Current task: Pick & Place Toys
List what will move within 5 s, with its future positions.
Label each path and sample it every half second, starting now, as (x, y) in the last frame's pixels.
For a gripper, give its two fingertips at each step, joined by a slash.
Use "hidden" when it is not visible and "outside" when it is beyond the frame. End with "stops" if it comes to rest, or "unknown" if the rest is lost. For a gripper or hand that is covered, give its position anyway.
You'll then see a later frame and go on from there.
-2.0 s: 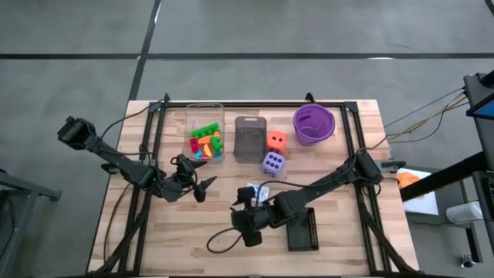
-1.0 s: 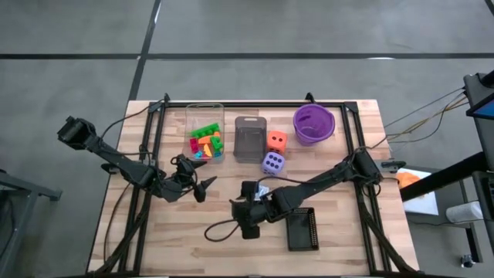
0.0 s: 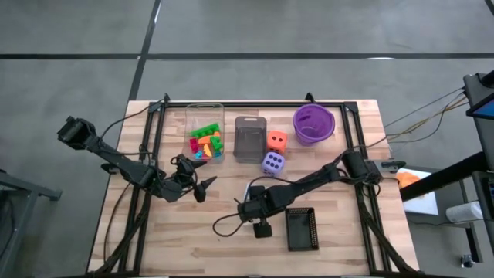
red card deck: hidden hidden hidden (252, 225) (252, 172) (248, 140) (246, 141) hidden (253, 144) stops
robot's right gripper: (255, 224)/(254, 208) (257, 225)/(255, 211) (256, 232)/(252, 217) (246, 242)/(240, 225) (250, 179)/(251, 163) (245, 144)/(250, 132) (242, 147)/(247, 133) (244, 169)/(245, 155) (257, 203)/(256, 184) (256, 203)/(256, 185) (258, 205)/(257, 189)

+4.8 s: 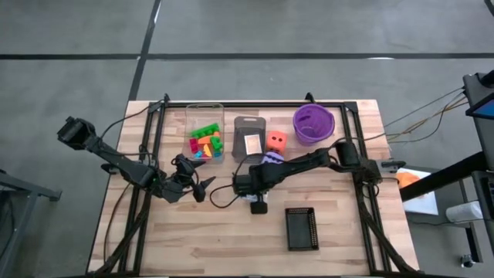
blue card deck: (257, 193) (257, 195) hidden (243, 223) (244, 179) (245, 160) (245, 152) (245, 144) stops
robot's right gripper: (257, 205)/(257, 187) (257, 206)/(257, 192) (247, 216)/(244, 201) (237, 241)/(231, 225) (239, 192)/(238, 176) (246, 143)/(249, 130) (244, 149)/(246, 136) (245, 151)/(246, 140) (269, 180)/(269, 161) (270, 175)/(273, 158) (275, 174)/(277, 167)

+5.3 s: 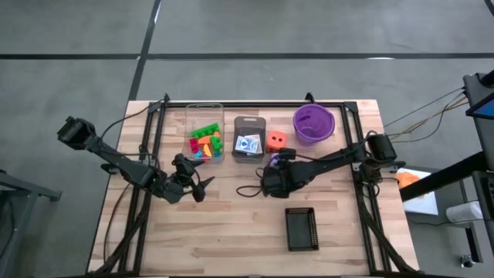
purple die: (278, 164) (282, 166) (295, 190) (300, 214) (301, 222) stops
robot's right gripper: (280, 173)/(281, 169) (283, 170)/(283, 169) (298, 184)/(298, 184) (307, 213)/(307, 212) (303, 222)/(303, 222) (302, 220)/(302, 214) (300, 220)/(299, 205) (285, 187)/(287, 172) (275, 162)/(277, 148) (276, 149)/(278, 137) (277, 145)/(278, 142)

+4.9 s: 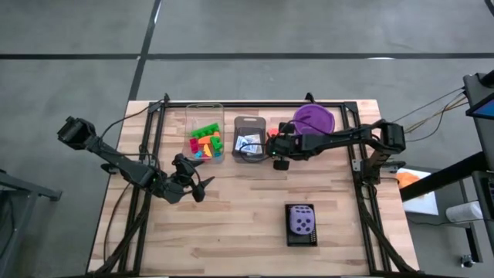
purple die: (302, 220) (302, 220) (302, 220) (302, 220) (302, 220) (301, 220) (301, 213) (302, 207) stops
orange die: (276, 140) (279, 136) (283, 148) (291, 179) (301, 214) (306, 239) (306, 234) (305, 226) (298, 225) stops
black mesh basket: (301, 225) (301, 225) (301, 225) (301, 225) (301, 225) (301, 226) (300, 220) (299, 214) stops
robot's right gripper: (277, 145)/(278, 143) (281, 140)/(281, 139) (286, 145)/(286, 145) (308, 179)/(308, 179) (317, 219)/(317, 219) (311, 236)/(311, 235) (309, 228)/(309, 228) (309, 218)/(309, 218) (308, 212)/(308, 211) (303, 204)/(302, 190) (285, 212)/(281, 193)

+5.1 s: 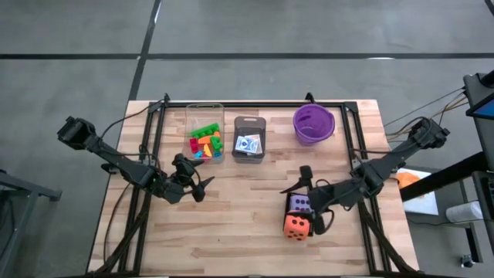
robot's left gripper: (205, 162)/(214, 177) (206, 163)/(215, 178) (208, 177)/(207, 196) (195, 168)/(193, 186) (192, 163)/(191, 181) (191, 159)/(192, 176) (188, 152)/(192, 168) stops
robot's right gripper: (285, 212)/(281, 194) (288, 203)/(287, 184) (319, 221)/(313, 202) (338, 219)/(329, 201) (351, 221)/(339, 207) (331, 199)/(325, 182) (314, 178)/(311, 163) stops

